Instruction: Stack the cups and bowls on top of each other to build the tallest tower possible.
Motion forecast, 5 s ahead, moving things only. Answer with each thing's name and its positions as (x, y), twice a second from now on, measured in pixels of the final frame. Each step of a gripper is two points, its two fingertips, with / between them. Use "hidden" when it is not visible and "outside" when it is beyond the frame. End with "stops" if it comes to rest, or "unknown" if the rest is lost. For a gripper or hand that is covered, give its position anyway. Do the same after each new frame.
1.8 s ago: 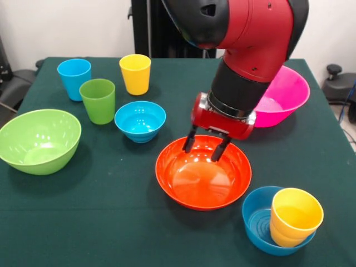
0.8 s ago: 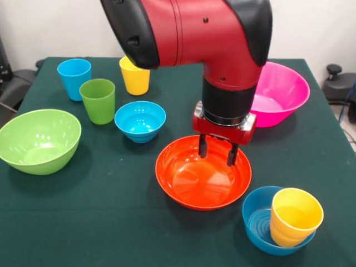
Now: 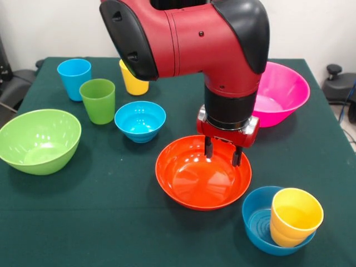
gripper: (234, 166)/(214, 160) (234, 166)/(214, 160) (234, 167)/(214, 160) (240, 163)/(219, 156) (267, 146)/(244, 140) (280, 133)/(257, 127) (282, 127)/(260, 121) (287, 127)/(265, 121) (299, 113)/(279, 105) (300, 107)/(283, 96) (291, 126)/(274, 115)

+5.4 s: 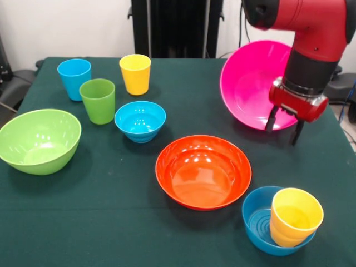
pink bowl: (266, 86) (260, 86) (254, 79) (248, 74) (243, 76) (243, 76) (243, 76) (242, 76) (236, 79) (222, 95) (219, 112)
gripper: (288, 144)/(271, 135) (285, 147)/(270, 137) (285, 134)/(270, 124) (293, 102)/(279, 91) (301, 90)/(286, 78) (288, 99)/(275, 87) (269, 106)/(258, 94) (266, 106)/(256, 95) (255, 103)/(255, 103) (241, 123)/(241, 123) (241, 145)/(241, 145)

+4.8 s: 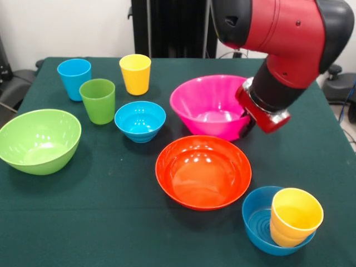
pink bowl: (214, 107) (226, 119) (231, 112) (226, 103) (226, 113) (222, 129) (214, 138) (208, 147) (198, 166) (197, 174) (197, 178)
orange bowl: (203, 172) (197, 187) (197, 187) (197, 187) (197, 187) (198, 186) (197, 187) stops
gripper: (238, 137)/(238, 137) (250, 151)/(250, 151) (262, 147)/(262, 147) (260, 134)/(260, 134) (263, 146)/(263, 146) (259, 164)/(259, 164) (244, 179)/(244, 179) (241, 183)/(241, 183) (246, 196)/(235, 188) (252, 202)/(231, 188) (253, 200)/(231, 185)

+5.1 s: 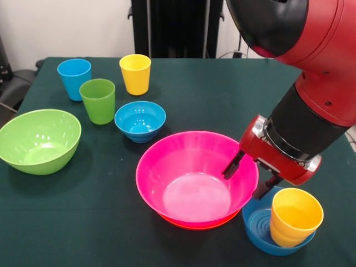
gripper: (253, 199)/(231, 183) (248, 183)/(226, 169) (231, 153)/(211, 141) (178, 126)/(160, 114) (115, 121)/(98, 110) (99, 133)/(81, 123) (104, 149)/(86, 140) (104, 148)/(85, 140) (95, 143)/(76, 134) (87, 141)/(68, 131) (87, 146)/(68, 137)

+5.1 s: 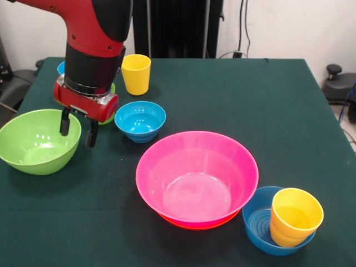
green bowl: (39, 142) (39, 142) (46, 142) (43, 131) (31, 108) (34, 77) (69, 64) (119, 87) (170, 112) (188, 130) (176, 139)
gripper: (88, 147)/(69, 138) (96, 153)/(78, 145) (96, 148)/(78, 140) (86, 138)/(79, 135) (64, 126)/(64, 126) (66, 84)/(66, 84) (109, 68)/(109, 68) (161, 95)/(161, 95) (225, 114)/(225, 114) (233, 142)/(233, 142) (212, 151)/(212, 151)

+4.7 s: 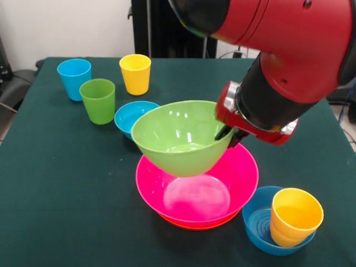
pink bowl: (197, 178) (197, 178) (197, 178) (197, 178) (202, 175) (205, 174) stops
orange bowl: (197, 189) (197, 189) (197, 189) (197, 189) (202, 186) (204, 184) stops
green bowl: (183, 138) (172, 140) (183, 145) (195, 151) (200, 165) (201, 171) stops
gripper: (227, 146)/(227, 146) (210, 151)/(210, 151) (221, 154)/(221, 154) (233, 159)/(233, 159) (238, 166)/(228, 162) (241, 179)/(221, 171) (249, 178)/(228, 170) (261, 168)/(237, 159) (286, 166)/(260, 157) (310, 171)/(285, 163) (322, 185)/(297, 177)

